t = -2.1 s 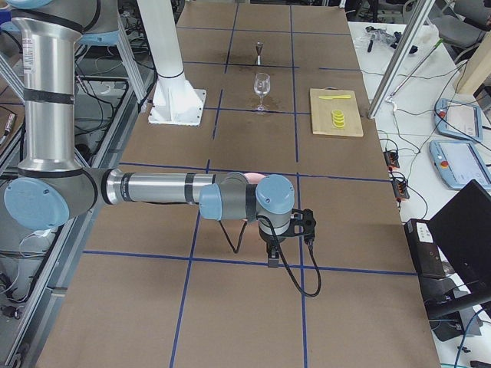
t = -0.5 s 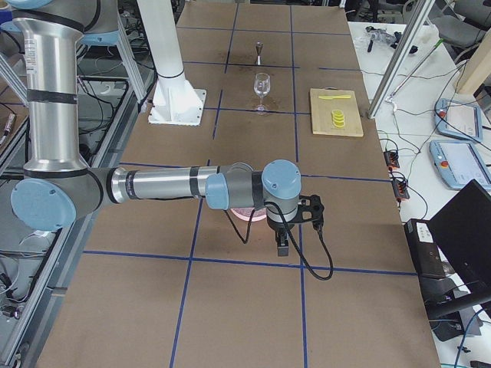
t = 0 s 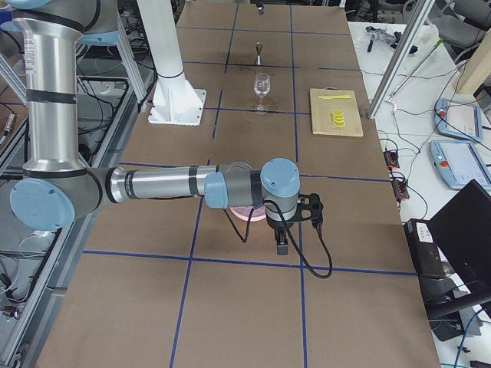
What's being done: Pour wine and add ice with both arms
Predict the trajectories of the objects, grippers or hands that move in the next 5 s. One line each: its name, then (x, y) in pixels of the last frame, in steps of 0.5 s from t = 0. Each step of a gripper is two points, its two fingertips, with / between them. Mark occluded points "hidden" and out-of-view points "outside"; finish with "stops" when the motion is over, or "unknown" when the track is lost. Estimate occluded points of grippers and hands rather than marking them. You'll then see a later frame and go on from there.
robot's left gripper: (260, 10)/(260, 15) (253, 19)/(252, 24) (243, 32)/(244, 38) (242, 34)/(244, 41) (245, 40)/(246, 47) (250, 46)/(251, 54) (252, 51)/(253, 59) (255, 50)/(256, 58) (258, 48)/(260, 56) (259, 51)/(261, 57) (260, 53)/(261, 58)
robot's right gripper: (280, 221)/(282, 249) (279, 217)/(282, 245) (280, 216)/(282, 244) (281, 214)/(284, 241) (283, 201)/(282, 227) (282, 182)/(280, 207) (280, 173)/(277, 196) (279, 168)/(276, 190) stops

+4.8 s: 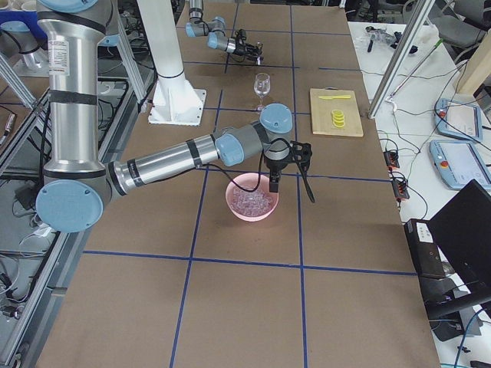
steel jigger: (259, 54) (259, 52) (260, 51) (263, 43) (267, 35) (269, 35) (269, 40) (268, 45) (267, 48) (266, 52) (265, 54)
robot's left gripper: (259, 52)/(261, 59) (261, 53)/(262, 56) (262, 52)/(262, 53) (266, 44)/(266, 46) (270, 35)/(270, 37) (273, 34)/(273, 36) (273, 40)/(273, 42) (273, 49)/(272, 52) (272, 54)/(270, 58) stops
robot's right gripper: (277, 168)/(275, 190) (277, 168)/(275, 190) (276, 169)/(274, 191) (274, 171)/(271, 192) (267, 174)/(265, 195) (264, 177)/(262, 197) (264, 175)/(262, 195) stops

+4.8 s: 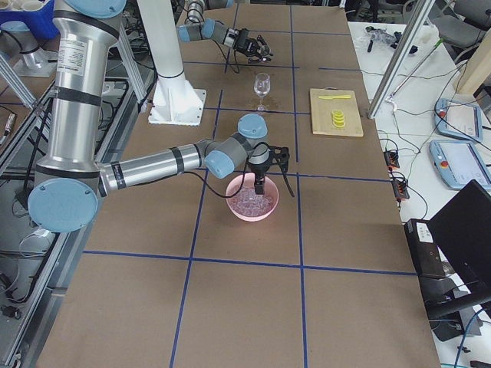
robot's left gripper: (272, 56)/(270, 60) (273, 55)/(271, 59) (271, 56)/(270, 60) (271, 56)/(270, 60) (272, 54)/(270, 58) (272, 54)/(271, 58) (272, 55)/(271, 58) (273, 52)/(272, 56) (273, 49)/(272, 53) (273, 45)/(272, 49) (273, 40)/(272, 45)

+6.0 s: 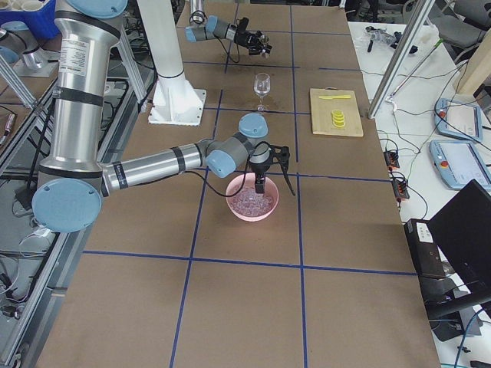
steel jigger: (265, 47) (267, 41) (269, 34) (271, 30) (271, 31) (271, 32) (271, 34) (269, 39) (268, 44) (267, 47) (266, 49)
clear ice cube: (252, 201) (252, 201) (252, 201) (252, 200) (253, 198) (253, 196) (254, 192) (256, 179) (257, 167) (259, 161) (260, 157)
robot's left gripper: (270, 49)/(269, 52) (274, 42)/(273, 45) (275, 34)/(274, 36) (275, 33)/(274, 35) (275, 33)/(274, 35) (275, 33)/(274, 36) (274, 37)/(274, 39) (274, 43)/(273, 45) (270, 46)/(270, 47) (269, 50)/(269, 51) (269, 51)/(269, 53)
robot's right gripper: (263, 172)/(262, 192) (261, 176)/(259, 195) (254, 180)/(254, 198) (251, 186)/(252, 201) (251, 190)/(252, 201) (251, 194)/(251, 199) (256, 187)/(256, 193) (258, 174)/(258, 179) (259, 162)/(259, 168) (261, 155)/(262, 161) (261, 152)/(262, 158)

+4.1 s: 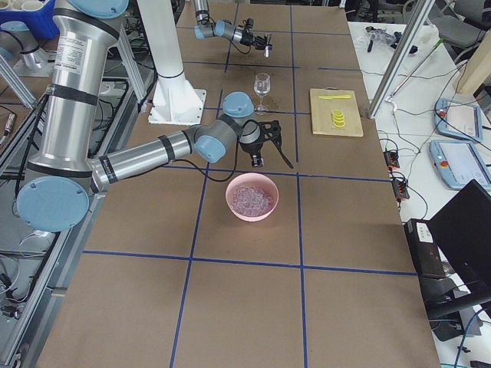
steel jigger: (268, 45) (267, 47) (266, 50) (265, 52) (264, 54) (264, 54) (264, 54) (264, 54) (264, 54) hidden hidden
clear ice cube: (258, 164) (259, 160) (261, 156) (263, 150) (268, 139) (268, 133) (269, 127) (270, 122) (272, 116) (273, 102) (273, 89)
robot's left gripper: (270, 47)/(270, 48) (269, 50)/(269, 52) (269, 51)/(269, 53) (268, 52)/(268, 54) (268, 52)/(268, 55) (267, 50)/(267, 56) (265, 51)/(264, 60) (259, 49)/(258, 57) (252, 53)/(250, 61) (245, 48)/(242, 55) (235, 44)/(231, 51)
robot's right gripper: (259, 160)/(260, 166) (261, 154)/(262, 160) (262, 151)/(262, 157) (265, 145)/(266, 151) (271, 132)/(271, 138) (271, 126)/(271, 132) (271, 122)/(271, 127) (272, 118)/(272, 124) (274, 108)/(274, 114) (278, 97)/(279, 103) (273, 83)/(274, 88)

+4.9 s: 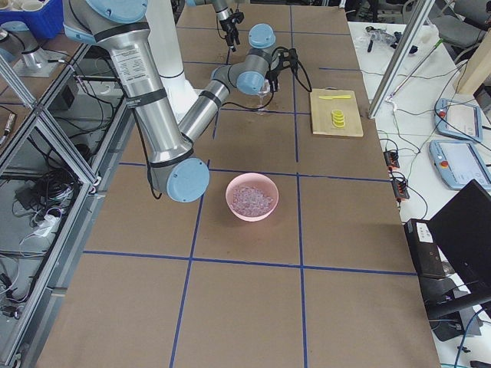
clear ice cube: (274, 90) (267, 82) (261, 75) (260, 77) (260, 80) (261, 84) (261, 88) hidden hidden hidden (262, 90)
robot's left gripper: (237, 45)/(233, 51) (227, 41)/(223, 48) (226, 38)/(223, 46) (228, 36)/(225, 44) (227, 35)/(225, 42) (238, 32)/(236, 40) (262, 16)/(259, 25) (293, 1)/(288, 11) outside outside outside
robot's right gripper: (275, 85)/(275, 90) (264, 74)/(264, 79) (262, 70)/(262, 75) (261, 72)/(261, 77) (260, 68)/(261, 80) (259, 65)/(260, 82) (272, 77)/(272, 93) (282, 107)/(286, 123) (290, 138)/(297, 154) (287, 171)/(296, 190) (287, 190)/(293, 214)

